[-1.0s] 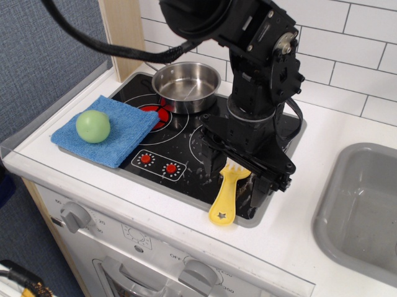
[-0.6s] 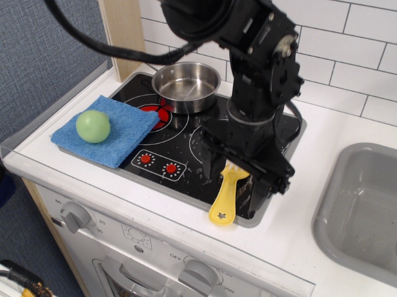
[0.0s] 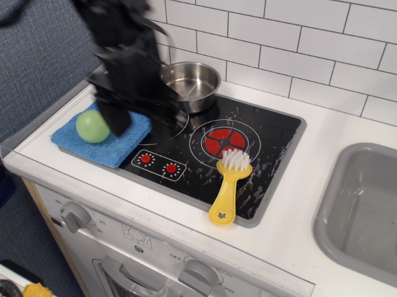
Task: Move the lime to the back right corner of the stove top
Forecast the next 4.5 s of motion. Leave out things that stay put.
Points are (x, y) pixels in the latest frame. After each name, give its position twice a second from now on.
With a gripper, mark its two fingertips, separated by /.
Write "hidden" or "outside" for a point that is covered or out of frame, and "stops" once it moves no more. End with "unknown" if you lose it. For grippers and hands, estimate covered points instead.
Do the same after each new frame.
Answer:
green lime: (93, 126) (93, 126) (93, 126) (94, 124) (111, 114) (208, 94) (270, 123) (267, 124) (268, 125) (261, 121)
black robot gripper: (118, 134)/(163, 145) (72, 107)/(114, 116) (69, 119)/(109, 126) (75, 126)/(112, 131) (91, 114)/(130, 120) (187, 94)/(227, 101) (250, 122)/(290, 132) (247, 121)/(288, 133) (251, 107)/(298, 118) (249, 84)/(299, 95)

